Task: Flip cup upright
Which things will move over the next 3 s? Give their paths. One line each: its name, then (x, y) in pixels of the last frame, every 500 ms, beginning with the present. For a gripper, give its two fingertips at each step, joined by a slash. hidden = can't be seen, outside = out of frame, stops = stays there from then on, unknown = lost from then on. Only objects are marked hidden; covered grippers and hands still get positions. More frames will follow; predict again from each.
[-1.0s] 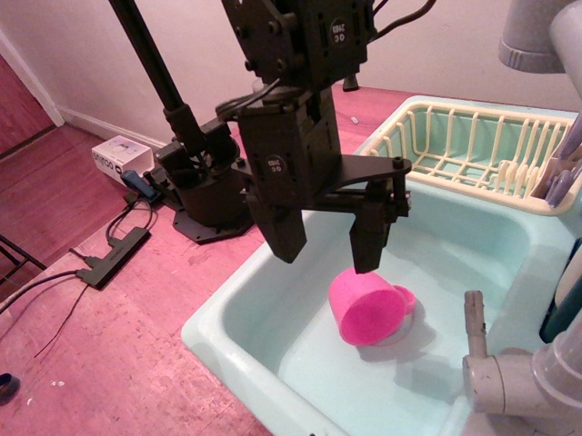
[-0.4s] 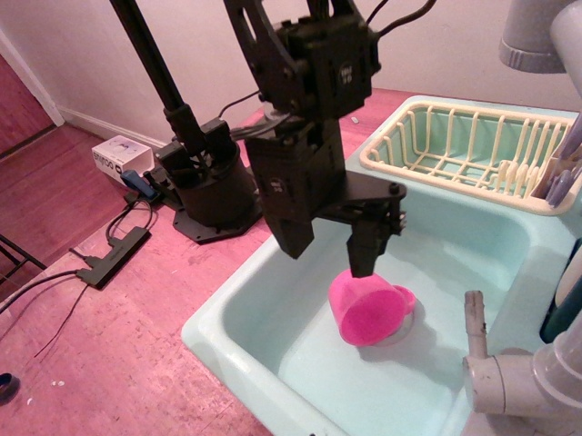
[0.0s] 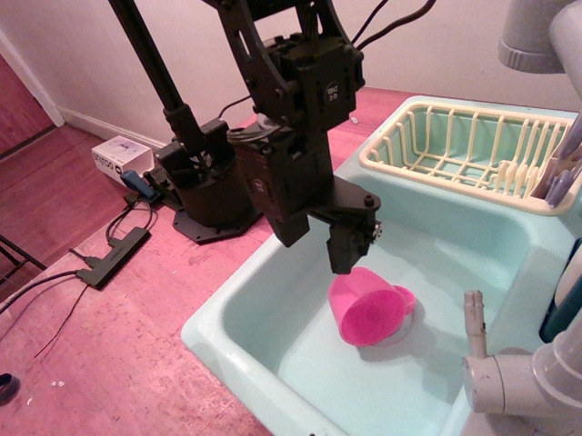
pink plastic cup: (368, 307) (377, 313) (384, 292) (375, 287) (343, 309) (353, 308) (356, 308)
black robot gripper: (288, 246)/(341, 272) (326, 304)/(380, 346) (342, 318)/(390, 363) (347, 286)/(403, 323) (316, 253)/(373, 278) (309, 255)/(362, 281) (306, 255)/(359, 282)

